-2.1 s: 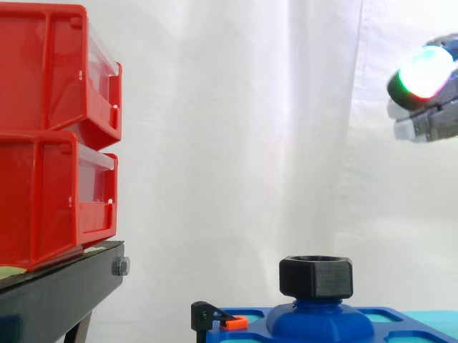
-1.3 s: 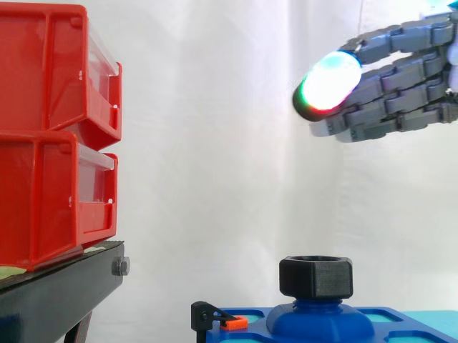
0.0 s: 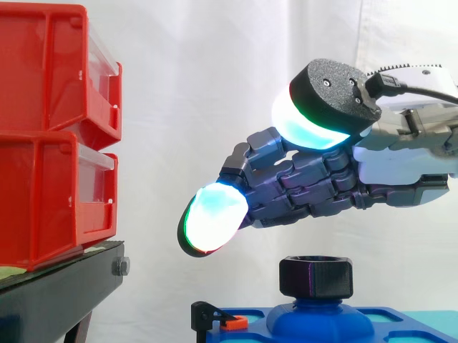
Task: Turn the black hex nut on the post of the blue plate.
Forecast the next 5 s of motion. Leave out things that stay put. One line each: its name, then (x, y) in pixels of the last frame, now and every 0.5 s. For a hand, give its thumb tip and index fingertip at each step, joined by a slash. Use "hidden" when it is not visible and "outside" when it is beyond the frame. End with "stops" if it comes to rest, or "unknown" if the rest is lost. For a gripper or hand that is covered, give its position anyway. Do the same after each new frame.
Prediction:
robot hand: (288, 132)/(202, 248) (295, 160)/(220, 271) (303, 182)/(236, 288) (309, 191)/(243, 293) (318, 209)/(253, 301) (329, 221)/(255, 297) (325, 205)/(259, 286) (309, 166)/(248, 256) (283, 141)/(218, 235) (288, 162)/(223, 259) (298, 177)/(235, 277)

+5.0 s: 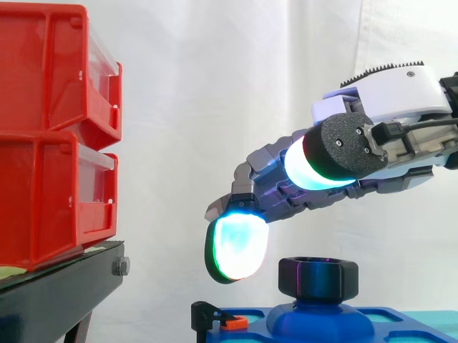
robot hand: (298, 177)/(235, 277) (310, 195)/(256, 293) (318, 206)/(265, 298) (322, 205)/(263, 292) (325, 205)/(261, 286) (321, 186)/(257, 267) (311, 155)/(252, 240) (301, 134)/(241, 225) (305, 145)/(244, 241) (316, 166)/(258, 261) (323, 178)/(265, 272)

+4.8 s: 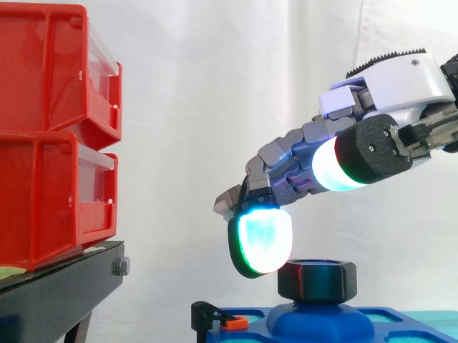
robot hand: (323, 177)/(265, 270) (324, 181)/(266, 274) (305, 191)/(245, 284) (310, 205)/(253, 295) (319, 206)/(259, 291) (321, 193)/(260, 276) (313, 165)/(252, 249) (303, 156)/(240, 245) (308, 182)/(243, 274) (317, 195)/(253, 286) (326, 204)/(262, 296)

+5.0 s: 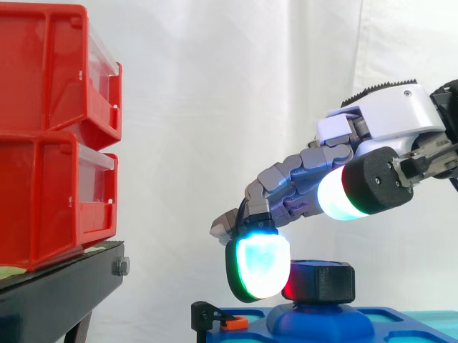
robot hand: (326, 204)/(262, 296) (332, 199)/(267, 286) (332, 192)/(265, 272) (326, 173)/(258, 252) (322, 164)/(254, 245) (328, 177)/(258, 265) (330, 180)/(258, 270) (326, 179)/(254, 270) (329, 194)/(256, 285) (332, 204)/(258, 294) (334, 206)/(261, 294)

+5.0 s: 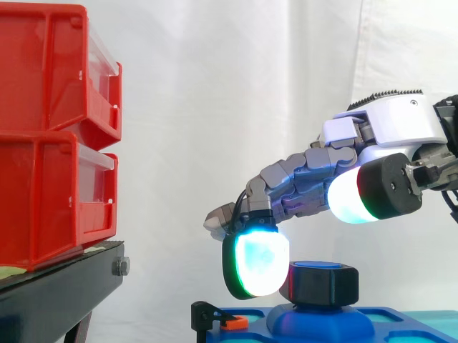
robot hand: (334, 206)/(261, 294) (336, 201)/(263, 283) (341, 197)/(268, 274) (341, 190)/(269, 263) (342, 182)/(269, 252) (332, 168)/(259, 239) (323, 168)/(246, 246) (319, 175)/(239, 258) (326, 199)/(247, 278) (331, 209)/(254, 280) (343, 218)/(263, 284)

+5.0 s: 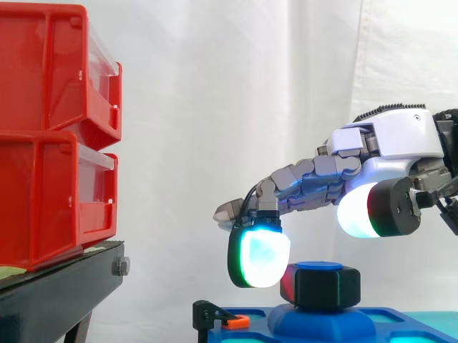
robot hand: (343, 218)/(263, 284) (341, 201)/(264, 266) (340, 184)/(264, 247) (323, 175)/(241, 251) (335, 186)/(245, 266) (342, 193)/(254, 271) (344, 208)/(260, 280) (342, 205)/(258, 275) (342, 207)/(258, 277) (342, 214)/(257, 284) (343, 220)/(259, 287)

